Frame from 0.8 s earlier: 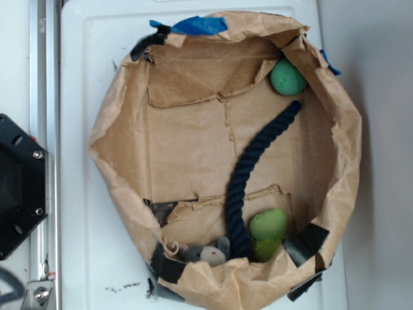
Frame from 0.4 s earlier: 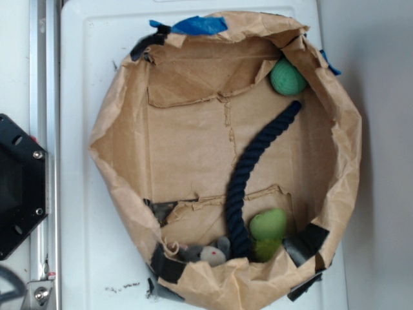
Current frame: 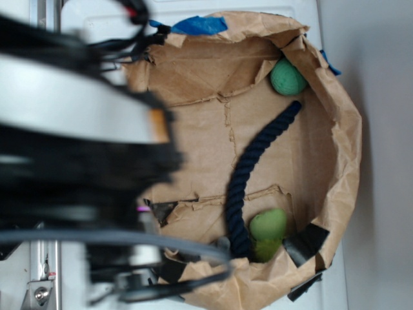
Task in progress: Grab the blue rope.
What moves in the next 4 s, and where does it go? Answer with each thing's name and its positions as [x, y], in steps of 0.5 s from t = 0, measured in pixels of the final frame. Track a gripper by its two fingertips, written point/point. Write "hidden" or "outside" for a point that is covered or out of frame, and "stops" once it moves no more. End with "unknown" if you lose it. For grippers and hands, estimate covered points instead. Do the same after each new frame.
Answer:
dark blue rope: [246, 172] hidden [246, 172] [246, 172] [246, 172] [247, 176] [252, 179] [260, 176] [265, 174]
gray plush mouse: [205, 253] [205, 253] [205, 253] [205, 253] [206, 254] [210, 256] [217, 256] [230, 251] [237, 249]
green plush toy: [268, 234] [268, 234] [268, 234] [268, 234] [268, 237] [270, 241] [274, 243] [280, 237] [284, 234]
robot's right gripper: [130, 140]/[136, 239] [272, 150]/[244, 227] [266, 145]/[204, 188] [247, 147]/[194, 179] [259, 187]/[210, 215] [260, 206]/[211, 232] [268, 212]/[220, 236] [265, 220]/[235, 235] [259, 219]/[235, 231]

